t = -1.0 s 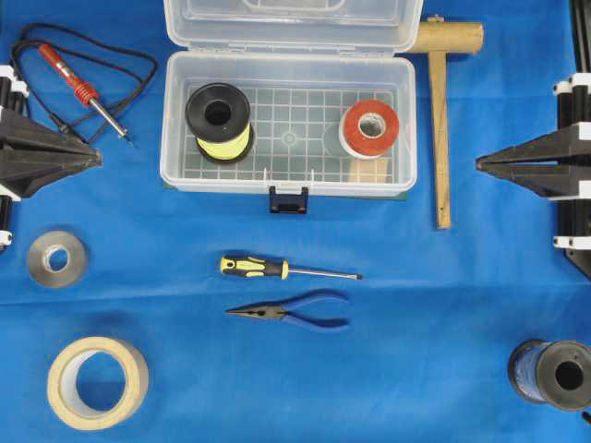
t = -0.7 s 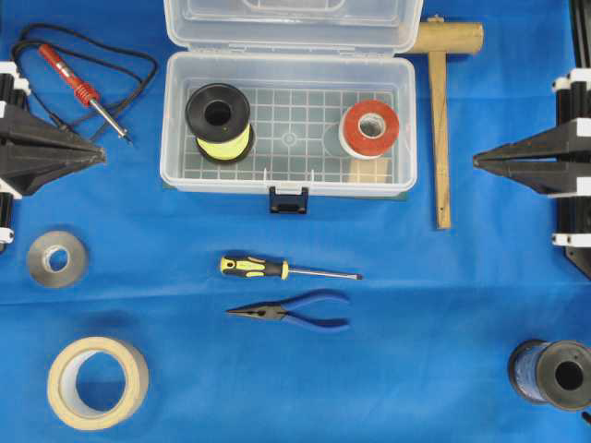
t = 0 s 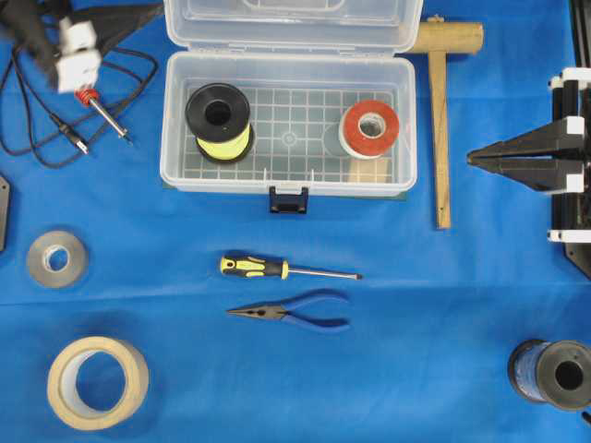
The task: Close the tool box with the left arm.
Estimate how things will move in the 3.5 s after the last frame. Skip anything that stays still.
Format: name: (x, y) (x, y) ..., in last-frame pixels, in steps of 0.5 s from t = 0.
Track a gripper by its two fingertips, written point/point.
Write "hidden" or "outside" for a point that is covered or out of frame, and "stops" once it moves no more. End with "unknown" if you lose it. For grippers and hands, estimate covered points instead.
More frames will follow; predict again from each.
clear plastic toolbox lid: (293, 18) (293, 18) (293, 18) (293, 18) (294, 40) (295, 62) (293, 80) (291, 98)
left gripper: (164, 6)/(164, 11) outside outside outside outside (219, 96)/(216, 158) (169, 113)/(164, 175) (118, 130)/(111, 193)
right gripper: (467, 156)/(467, 161) (459, 160)/(459, 165) stops

